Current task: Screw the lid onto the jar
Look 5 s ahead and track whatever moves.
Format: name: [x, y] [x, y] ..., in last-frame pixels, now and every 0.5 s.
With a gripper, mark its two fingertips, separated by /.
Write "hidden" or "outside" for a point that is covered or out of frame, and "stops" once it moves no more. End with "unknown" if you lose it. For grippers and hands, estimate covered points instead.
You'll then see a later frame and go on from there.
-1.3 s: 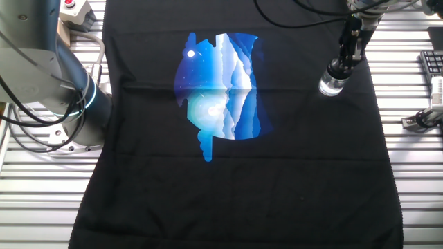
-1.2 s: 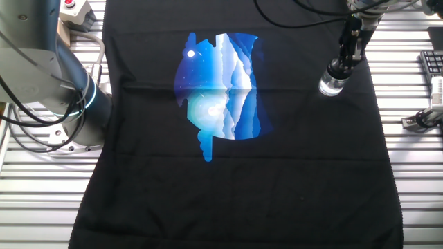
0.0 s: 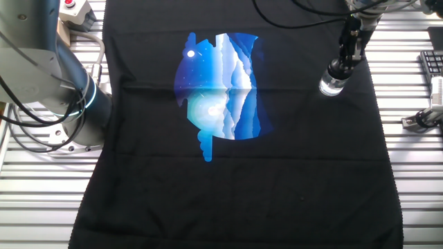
gripper: [342, 61]/[343, 68] [342, 61]/[343, 68] [342, 59]/[343, 70] [341, 55]/[345, 73] [341, 55]/[345, 73] [340, 55]/[346, 72] [339, 53]/[349, 73] [338, 48]/[351, 76] stops

